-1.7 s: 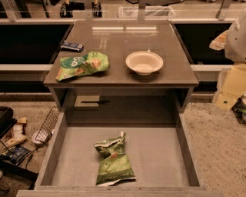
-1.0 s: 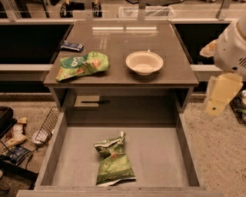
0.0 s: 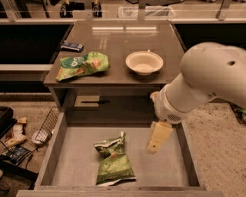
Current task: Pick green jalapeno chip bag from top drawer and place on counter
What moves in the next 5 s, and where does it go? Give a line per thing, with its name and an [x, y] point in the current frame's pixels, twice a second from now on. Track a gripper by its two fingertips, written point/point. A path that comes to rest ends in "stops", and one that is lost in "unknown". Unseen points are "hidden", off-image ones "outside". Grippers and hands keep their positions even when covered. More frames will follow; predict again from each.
green jalapeno chip bag: [114, 161] [114, 161] [114, 161] [114, 161] [114, 161] [113, 160] [110, 159] [121, 140] [143, 110] [161, 92] [180, 74]
robot gripper: [151, 152]/[151, 96] [136, 169]/[138, 116] [122, 186]/[125, 137] [116, 179]/[120, 131] [113, 174]/[118, 133] [111, 171]/[115, 142] [109, 166]/[112, 157] [121, 145]/[123, 139] [146, 116]/[147, 109] [164, 97]/[165, 90] [183, 78]/[183, 71]

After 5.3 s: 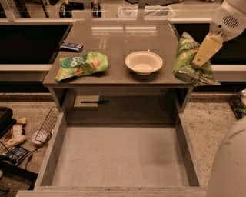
green jalapeno chip bag: [193, 62] [190, 53] [187, 43] [174, 31] [158, 25] [144, 28] [140, 31] [140, 32] [141, 33] [137, 35] [136, 36]
robot gripper: [195, 65]/[195, 58] [193, 56]/[193, 49] [191, 46]/[191, 40] [177, 35]/[177, 30] [161, 29]/[162, 25] [147, 31]/[147, 27] [141, 33]/[142, 29] [141, 33]/[142, 29] [141, 35]/[143, 30] [133, 37]/[140, 27] [130, 38]/[138, 25]

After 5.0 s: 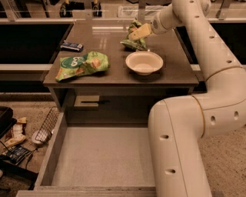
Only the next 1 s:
robot gripper: [130, 38]/[138, 25] [139, 32]/[146, 20] outside

